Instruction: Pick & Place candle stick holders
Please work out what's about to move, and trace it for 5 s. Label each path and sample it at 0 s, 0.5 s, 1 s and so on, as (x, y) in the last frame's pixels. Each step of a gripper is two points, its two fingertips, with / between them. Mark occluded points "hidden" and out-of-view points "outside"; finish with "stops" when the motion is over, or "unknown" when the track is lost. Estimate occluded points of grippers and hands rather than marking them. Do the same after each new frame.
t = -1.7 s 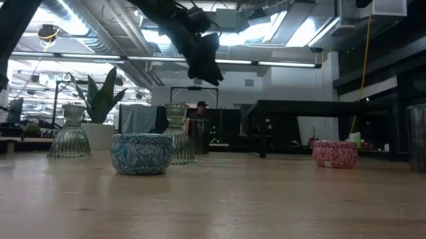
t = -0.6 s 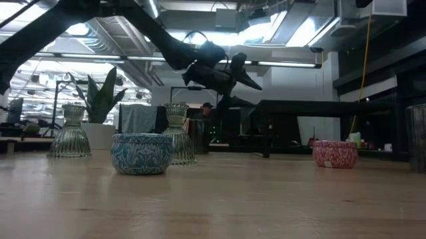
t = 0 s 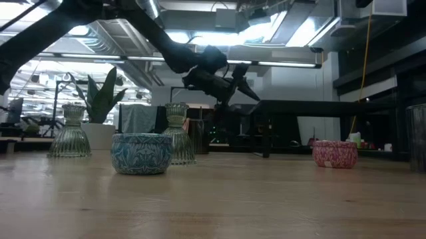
black metal mesh shelf: (325, 128) (325, 128) (322, 128) (315, 128) (308, 128) (308, 128) (305, 127) (301, 127) (302, 126) stops
robot's left gripper: (253, 116)/(262, 101) (259, 113)/(265, 101) (255, 110)/(258, 105) (246, 109)/(248, 104) (239, 104)/(241, 100) (240, 104)/(242, 99) (235, 100)/(237, 96) (233, 100)/(236, 95) (232, 98)/(235, 93) (232, 100)/(236, 93) (230, 107)/(238, 92)

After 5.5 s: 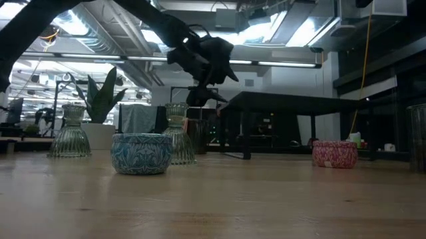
robot's left gripper: (226, 100)/(237, 80) (238, 81)/(243, 68) (246, 84)/(246, 84) (243, 81)/(243, 81) (236, 38)/(236, 38) (227, 21)/(228, 21) (231, 15)/(231, 15) (232, 12)/(232, 12) stops
robot's right gripper: outside outside outside outside outside outside outside (353, 35)/(353, 35) (324, 2)/(324, 2) outside (324, 24)/(324, 24)

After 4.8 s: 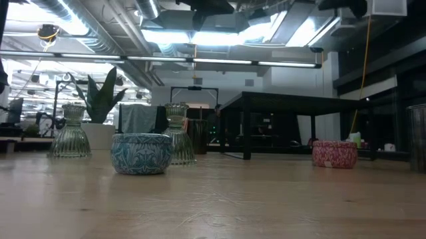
black metal mesh shelf: (304, 125) (304, 125) (304, 125) (304, 125) (304, 125) (304, 125) (303, 125) (299, 125) (287, 125) (282, 124) (277, 124)
robot's right gripper: (319, 12)/(319, 12) (325, 34)/(326, 34) (342, 57)/(342, 57) (356, 81)/(356, 81) (365, 99)/(365, 99) (367, 102)/(367, 102) (370, 113)/(370, 113) (360, 115)/(360, 115) (350, 113)/(350, 113) stops

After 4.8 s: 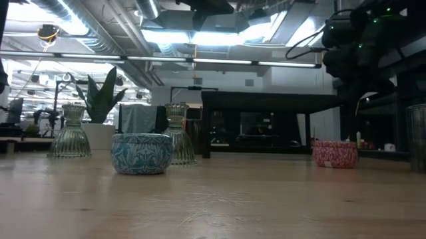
robot's left gripper: (233, 11)/(233, 11) (228, 12)/(228, 12) (207, 38)/(207, 38) (188, 57)/(191, 54) (184, 61)/(191, 54) (180, 69)/(190, 63) (179, 99)/(186, 94) (182, 110)/(185, 106) (185, 116)/(192, 111) (187, 124)/(194, 122) (190, 128)/(196, 126)
robot's right gripper: (347, 110)/(347, 110) (354, 102)/(354, 102) (328, 65)/(328, 65) (319, 56)/(319, 56) (319, 55)/(319, 56) (319, 56)/(320, 56) (319, 56)/(320, 56) (320, 56)/(320, 57) stops

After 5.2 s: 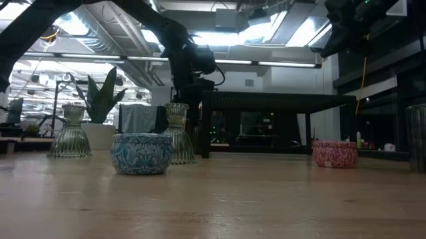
dark ribbed glass candle holder with orange tag: (196, 137) (195, 136) (185, 125) (175, 104) (185, 76) (202, 66) (216, 73) (221, 83) stops
robot's left gripper: (190, 128)/(196, 126) (190, 128)/(196, 126) (181, 120)/(186, 117) (169, 98)/(176, 93) (181, 68)/(188, 59) (197, 57)/(205, 47) (209, 71)/(218, 61) (215, 80)/(223, 71) (218, 80)/(227, 71) (216, 71)/(225, 61) (196, 68)/(202, 63)

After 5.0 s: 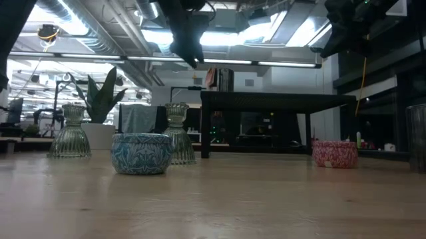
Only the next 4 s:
dark ribbed glass candle holder with orange tag: (222, 84) (222, 84) (222, 84) (222, 84) (226, 84) (230, 84) stops
robot's left gripper: (196, 68)/(202, 63) (194, 72)/(197, 71) (196, 72)/(196, 71) (198, 70)/(198, 70) (208, 84)/(208, 84) (212, 84)/(212, 84) (217, 77)/(217, 77) stops
robot's right gripper: (322, 58)/(322, 59) (322, 58)/(322, 59) (322, 58)/(322, 59) (319, 52)/(319, 52) (317, 39)/(317, 40) stops

